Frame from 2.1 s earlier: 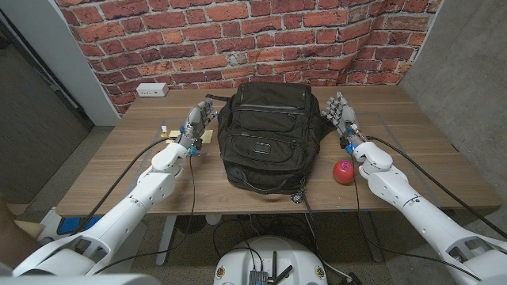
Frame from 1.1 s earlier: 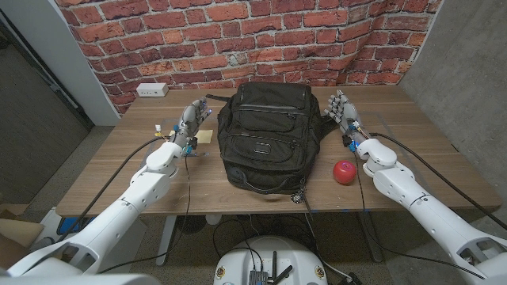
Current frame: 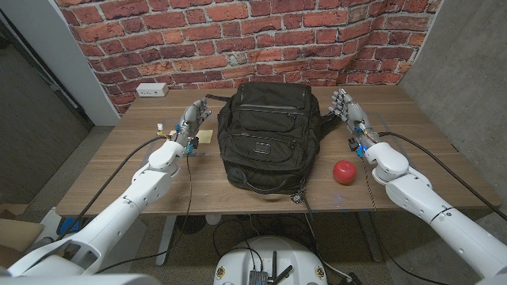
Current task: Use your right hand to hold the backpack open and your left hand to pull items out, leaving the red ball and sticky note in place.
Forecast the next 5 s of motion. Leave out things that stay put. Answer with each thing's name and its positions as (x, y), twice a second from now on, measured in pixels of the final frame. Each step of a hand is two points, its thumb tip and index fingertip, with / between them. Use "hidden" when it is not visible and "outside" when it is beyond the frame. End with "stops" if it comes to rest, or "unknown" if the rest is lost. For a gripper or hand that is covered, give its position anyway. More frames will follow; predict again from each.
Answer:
right robot hand: (330, 108)/(341, 89) (333, 108)/(340, 91) (335, 108)/(339, 92) (335, 104)/(336, 94) (330, 108)/(333, 98) (323, 120)/(328, 104) (315, 132)/(323, 111) (310, 145)/(317, 119) (304, 158)/(309, 128) (301, 167)/(302, 134) (299, 175)/(296, 140)

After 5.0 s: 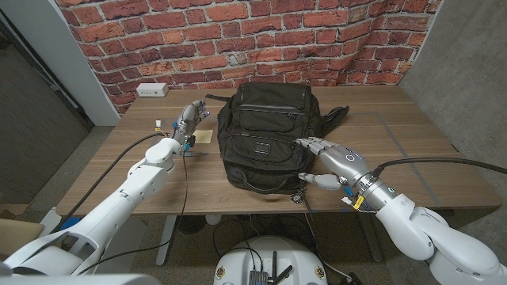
right robot hand: (299, 175)/(296, 140) (299, 180)/(294, 145) (299, 178)/(292, 147) (298, 175)/(290, 146) (295, 172)/(288, 145) (294, 169)/(288, 146) (294, 165)/(288, 146) (295, 160)/(288, 146) (295, 156)/(290, 146) (297, 151)/(292, 143) (298, 144)/(295, 136)

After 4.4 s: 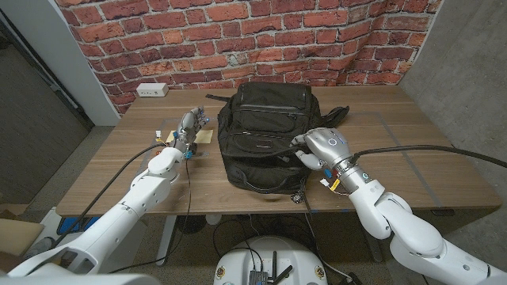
right robot hand: (296, 152)/(292, 144) (298, 146)/(294, 138) (300, 139)/(297, 131) (301, 133)/(300, 125) (301, 126)/(302, 118) (300, 120)/(301, 112) (299, 113)/(302, 105) (300, 105)/(303, 96) (301, 97)/(305, 88) (300, 91)/(305, 81) (300, 86)/(305, 76)

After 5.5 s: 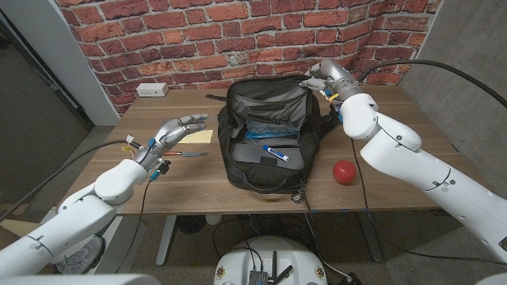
left robot hand: (205, 126)/(208, 116) (211, 129)/(213, 116) (220, 133)/(224, 118) (229, 136)/(235, 120) (239, 138)/(247, 121) (246, 141)/(257, 122) (250, 143)/(264, 124) (256, 145)/(270, 127) (261, 147)/(276, 130) (263, 149)/(282, 134) (263, 151)/(285, 136)
right robot hand: (299, 84)/(305, 74) (298, 80)/(304, 71) (296, 79)/(303, 70) (295, 78)/(302, 68) (295, 76)/(301, 66) (295, 73)/(300, 63) (295, 71)/(300, 61) (293, 69)/(299, 60) stops

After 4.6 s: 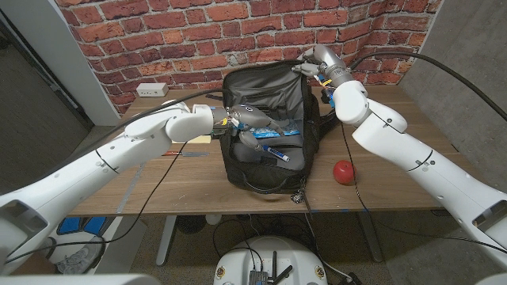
left robot hand: (263, 150)/(284, 135) (264, 151)/(285, 137) (265, 152)/(287, 140) (268, 154)/(288, 143) (269, 155)/(288, 147) (270, 157)/(288, 151) (271, 158)/(285, 151) (271, 158)/(283, 152) stops

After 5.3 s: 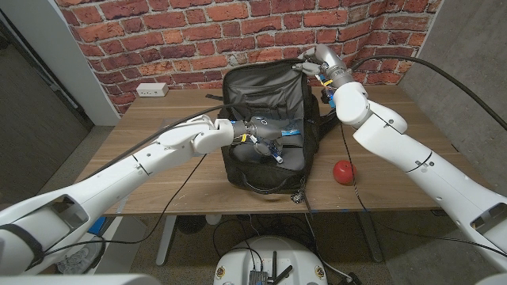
blue and white marker: (273, 152) (272, 150) (271, 148) (270, 147) (269, 146) (267, 144) (260, 142) (251, 138) (241, 135) (231, 132) (221, 128)
left robot hand: (270, 154)/(280, 150) (268, 152)/(278, 148) (267, 150)/(277, 147) (266, 148)/(276, 145) (264, 147)/(274, 144) (261, 146)/(271, 142) (255, 144)/(264, 139) (247, 142)/(256, 136) (239, 139)/(246, 133) (230, 136)/(236, 130) (219, 133)/(226, 126)

